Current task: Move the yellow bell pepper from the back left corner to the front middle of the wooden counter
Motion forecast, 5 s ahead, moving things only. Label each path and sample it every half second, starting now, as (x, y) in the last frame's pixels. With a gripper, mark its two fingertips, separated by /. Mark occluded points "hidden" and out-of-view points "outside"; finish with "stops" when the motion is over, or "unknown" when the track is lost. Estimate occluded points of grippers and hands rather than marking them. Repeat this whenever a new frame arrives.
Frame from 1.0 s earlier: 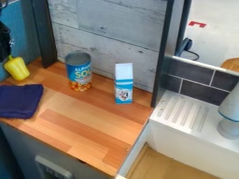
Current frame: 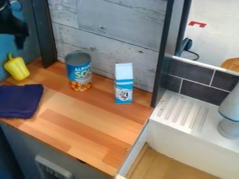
yellow bell pepper: (17, 68) (17, 68) (16, 68) (18, 68) (20, 68) (23, 69) (23, 69) (23, 69) (23, 68) (23, 69) (22, 64)
black robot gripper: (0, 54)/(20, 49) (0, 54)/(18, 49) (0, 53)/(19, 50) (4, 57)/(25, 52) (9, 64)/(29, 57) (12, 64)/(31, 57) (15, 67)/(32, 61) (9, 67)/(31, 62) (7, 70)/(29, 66) (13, 79)/(35, 75) (14, 76)/(34, 72)

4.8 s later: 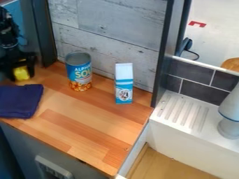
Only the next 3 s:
yellow bell pepper: (21, 69) (24, 56) (22, 55) (53, 101) (74, 129) (79, 131) (82, 132)
black robot gripper: (13, 81)/(32, 77) (17, 69)/(36, 64) (13, 67)/(34, 61) (42, 110)/(64, 111) (60, 137)/(83, 142) (64, 139)/(87, 144) (67, 141)/(90, 145)

